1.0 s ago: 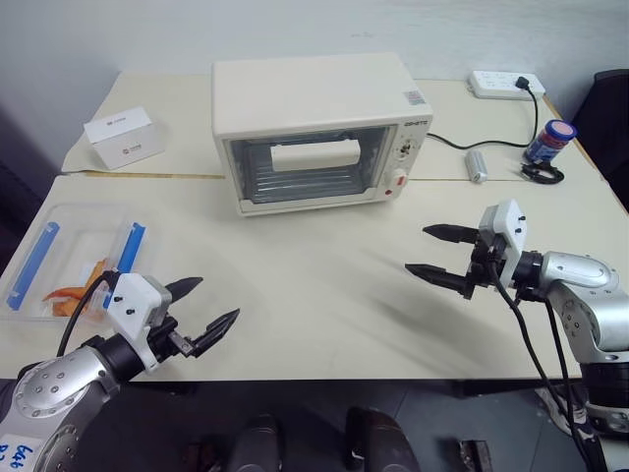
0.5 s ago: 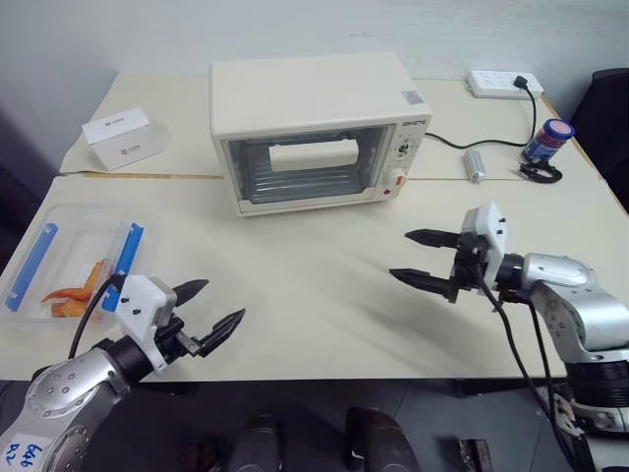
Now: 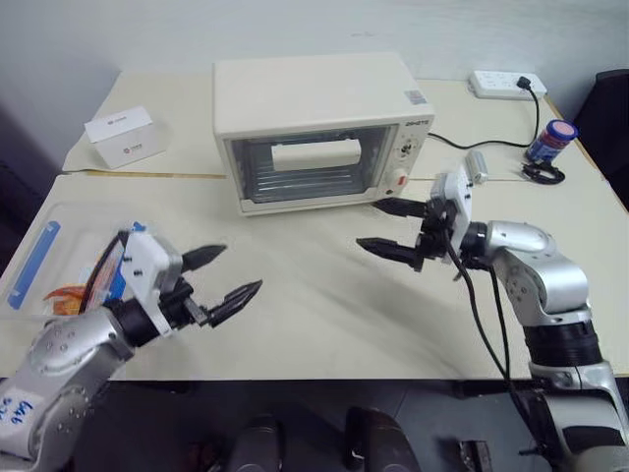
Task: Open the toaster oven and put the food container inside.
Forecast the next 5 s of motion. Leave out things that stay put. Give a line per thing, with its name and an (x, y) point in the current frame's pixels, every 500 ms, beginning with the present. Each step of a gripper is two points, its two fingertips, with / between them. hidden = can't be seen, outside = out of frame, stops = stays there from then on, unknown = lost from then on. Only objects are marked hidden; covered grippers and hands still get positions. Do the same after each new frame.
glass toaster oven door with white handle: (309, 167) (302, 165) (299, 165) (291, 170) (298, 196) (302, 207) (310, 238) (312, 244) stops
clear plastic food container with blue clips: (76, 262) (68, 264) (66, 264) (58, 268) (58, 268) (59, 269) (64, 269) (64, 269) (64, 269) (64, 269) (74, 273)
left gripper: (227, 247)/(262, 280) (218, 171)/(254, 212) (206, 141)/(242, 185) (210, 128)/(244, 172) (215, 123)/(240, 150) (259, 191)/(263, 196) (256, 244)/(262, 250) (206, 237)/(222, 250) (140, 264)/(151, 273) (73, 291)/(81, 296) (35, 306)/(40, 309)
right gripper: (372, 204)/(356, 241) (352, 183)/(337, 221) (333, 173)/(322, 214) (327, 160)/(314, 195) (332, 197)/(316, 235) (350, 212)/(334, 252) (410, 238)/(403, 287) (383, 197)/(380, 249) (373, 196)/(371, 248) (363, 195)/(361, 246) (363, 192)/(364, 243)

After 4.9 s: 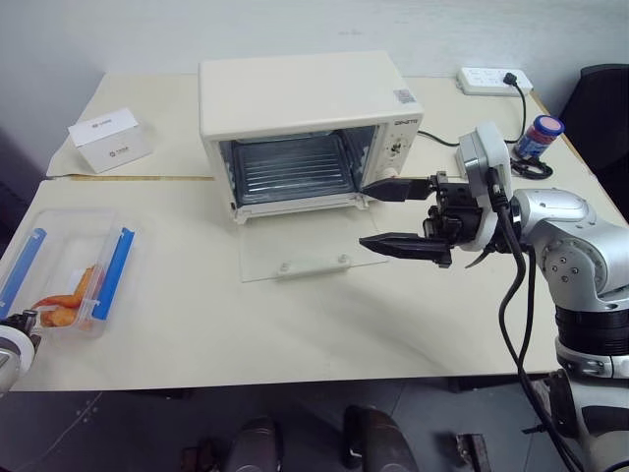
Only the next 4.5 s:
glass toaster oven door with white handle: (312, 244) (312, 244) (312, 244) (312, 244) (312, 244) (312, 244) (297, 236) (291, 238) (290, 238) (283, 177)
clear plastic food container with blue clips: (66, 270) (125, 280) (233, 268) (282, 244) (292, 239) (292, 239) (288, 173) (282, 163) stops
left gripper: (34, 305)/(39, 308) (61, 295)/(66, 299) (175, 233)/(180, 237) (240, 205)/(243, 210) (235, 212)/(239, 219) (241, 265)/(244, 269) (268, 208)/(270, 212) (191, 165)/(199, 176) (164, 156)/(178, 197) (153, 159)/(170, 204)
right gripper: (359, 190)/(359, 241) (377, 202)/(379, 251) (393, 211)/(386, 256) (414, 211)/(401, 252) (403, 250)/(396, 280) (350, 290)/(348, 297) (326, 205)/(325, 208) (357, 256)/(356, 259) (355, 266)/(354, 269) (412, 184)/(401, 204)

